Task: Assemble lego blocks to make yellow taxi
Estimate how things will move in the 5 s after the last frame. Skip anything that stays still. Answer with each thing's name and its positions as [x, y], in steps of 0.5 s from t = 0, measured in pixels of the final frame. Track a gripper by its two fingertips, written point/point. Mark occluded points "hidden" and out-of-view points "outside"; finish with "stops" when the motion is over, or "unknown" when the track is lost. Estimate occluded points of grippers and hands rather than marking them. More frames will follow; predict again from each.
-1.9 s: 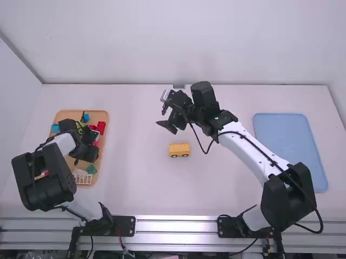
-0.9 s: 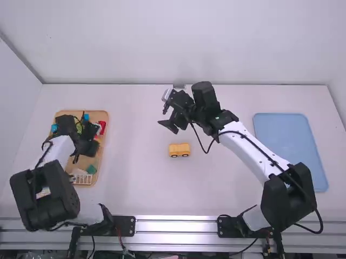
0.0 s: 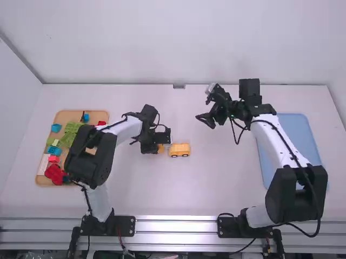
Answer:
small yellow lego brick: [158, 148] [158, 147] [158, 147] [158, 147] [158, 147] [159, 148] [160, 148] [162, 146] [164, 144] [166, 144] [169, 145]
robot's left gripper: [155, 147]/[156, 152] [157, 139]/[157, 158] [160, 138]/[163, 157] [150, 143]/[155, 160] [157, 144]/[159, 157] [159, 147]/[159, 153] [156, 148]/[157, 154] [154, 136]/[155, 142] [163, 140]/[163, 146] [163, 141]/[164, 147] [166, 140]/[166, 147]
robot's right gripper: [196, 116]/[207, 98] [196, 118]/[208, 101] [196, 119]/[208, 102] [196, 119]/[208, 103] [195, 123]/[206, 106] [195, 123]/[206, 106] [197, 124]/[209, 108] [190, 151]/[197, 131] [182, 153]/[183, 134] [180, 158]/[181, 139] [179, 155]/[179, 144]

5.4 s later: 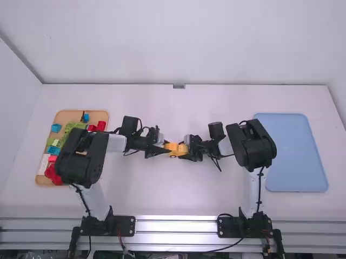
yellow lego car base with wheels: [178, 151] [178, 151] [178, 151] [179, 151] [179, 151] [179, 152] [179, 152] [179, 151] [192, 144] [233, 125] [274, 129]
small yellow lego brick: [171, 146] [175, 146] [178, 146] [178, 147] [178, 148] [179, 148] [179, 148] [179, 147] [192, 140] [234, 122] [275, 127]
robot's left gripper: [171, 145]/[171, 151] [178, 145]/[178, 151] [177, 144]/[177, 150] [178, 145]/[178, 151] [178, 147]/[178, 152] [178, 147]/[178, 152] [178, 146]/[179, 152] [176, 144]/[177, 152] [163, 123]/[169, 143] [139, 115]/[150, 132] [138, 113]/[149, 130]
robot's right gripper: [179, 155]/[179, 144] [179, 156]/[179, 145] [179, 156]/[179, 145] [179, 156]/[179, 145] [179, 156]/[179, 145] [179, 156]/[179, 145] [179, 156]/[179, 145] [179, 156]/[179, 145] [181, 153]/[182, 143] [228, 127]/[237, 120] [287, 131]/[301, 132]

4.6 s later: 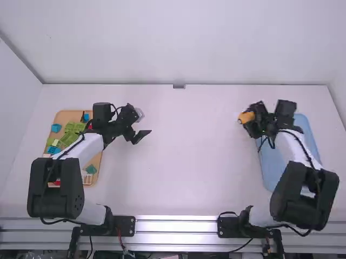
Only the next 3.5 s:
yellow lego car base with wheels: [249, 118] [281, 132] [281, 149] hidden hidden [280, 152] stops
small yellow lego brick: [249, 115] [282, 129] [285, 147] hidden hidden [284, 151] stops
robot's left gripper: [139, 114]/[150, 131] [138, 113]/[149, 130] [136, 114]/[149, 129] [127, 107]/[146, 121] [124, 107]/[146, 121] [109, 119]/[129, 126] [107, 143]/[118, 144] [112, 151]/[116, 152]
robot's right gripper: [243, 124]/[254, 119] [284, 135]/[298, 137] [271, 141]/[294, 145] [259, 126]/[286, 123] [229, 123]/[254, 114] [239, 121]/[261, 117] [243, 139]/[255, 139] [242, 153]/[246, 153]

